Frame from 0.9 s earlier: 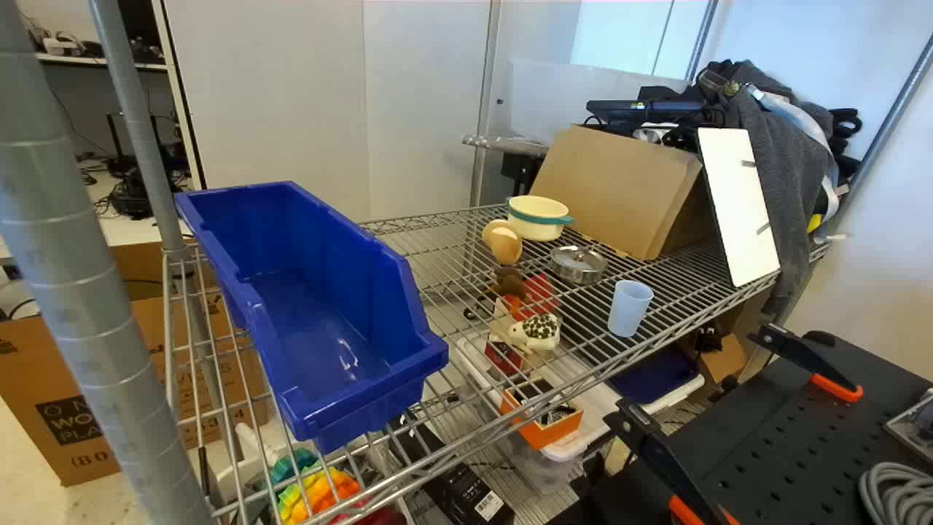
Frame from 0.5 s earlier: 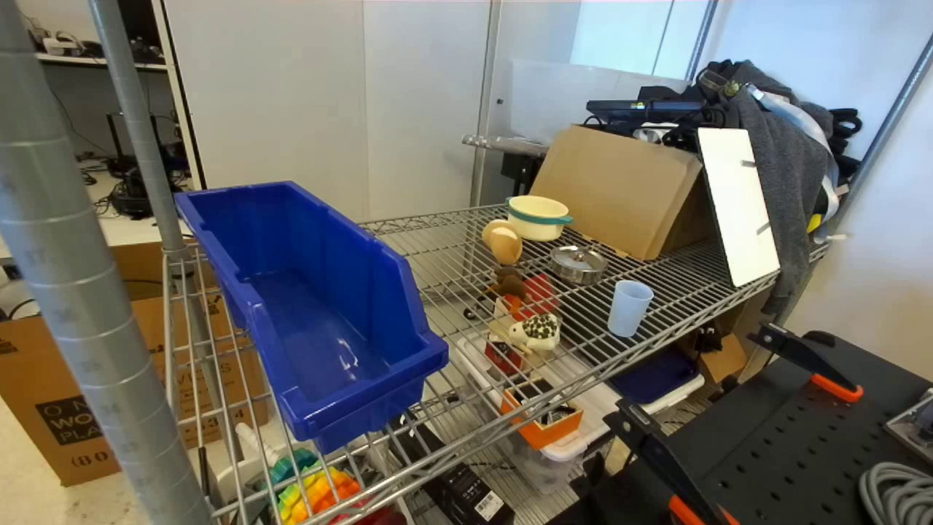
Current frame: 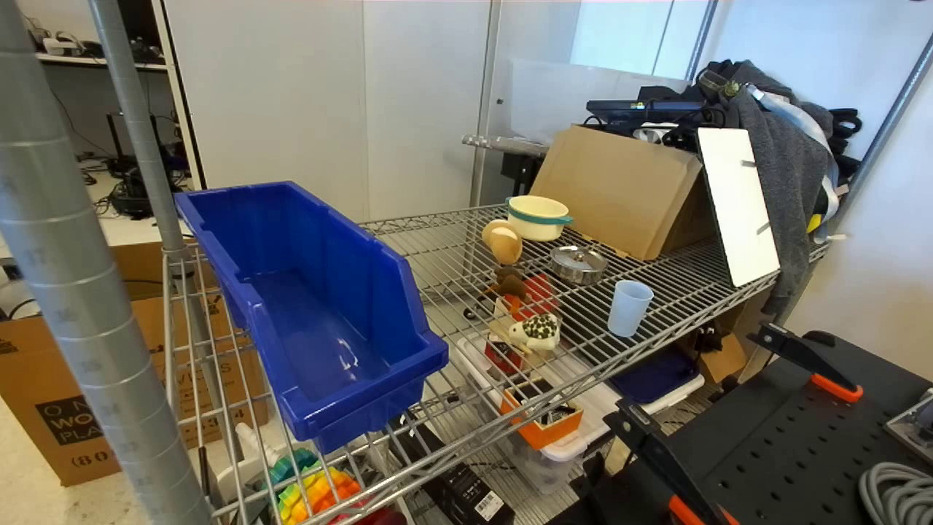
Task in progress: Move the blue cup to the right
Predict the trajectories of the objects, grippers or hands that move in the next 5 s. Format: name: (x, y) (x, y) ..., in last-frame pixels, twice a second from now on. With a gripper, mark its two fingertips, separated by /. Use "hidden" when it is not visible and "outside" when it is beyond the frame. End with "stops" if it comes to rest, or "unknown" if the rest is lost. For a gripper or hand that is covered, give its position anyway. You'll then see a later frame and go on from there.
light blue cup: (628, 308) (628, 308) (628, 308) (628, 308) (628, 308) (632, 302) (641, 289) (649, 276) (665, 263) (664, 265) (672, 276)
gripper: outside (803, 119)/(730, 112) (728, 222)/(663, 219) (707, 267)/(643, 268) (679, 275)/(617, 276) (666, 299)/(605, 304) (642, 317)/(608, 320) (645, 295)/(615, 295) (679, 276)/(650, 271) (670, 282)/(644, 274) (683, 293)/(656, 285)

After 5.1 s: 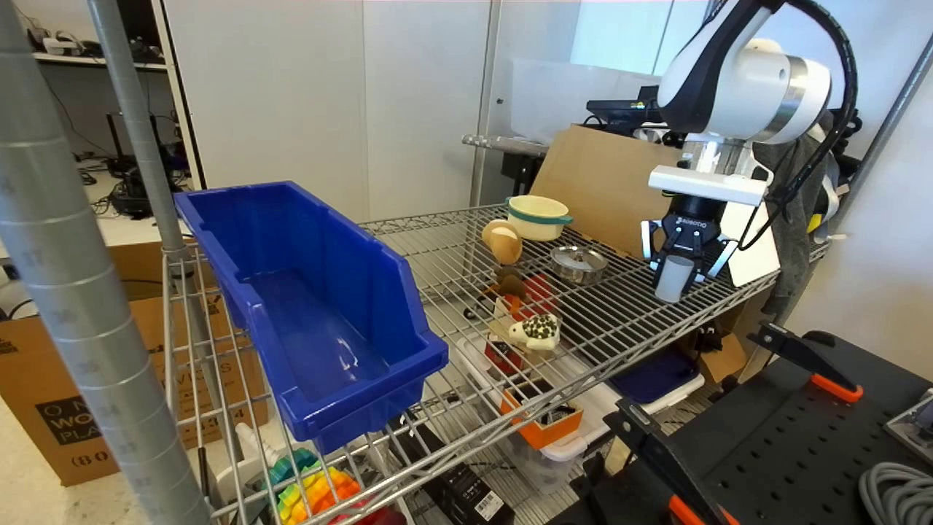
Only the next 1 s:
gripper: (685, 294)/(658, 286) (692, 297)/(664, 290) (707, 301)/(654, 289)

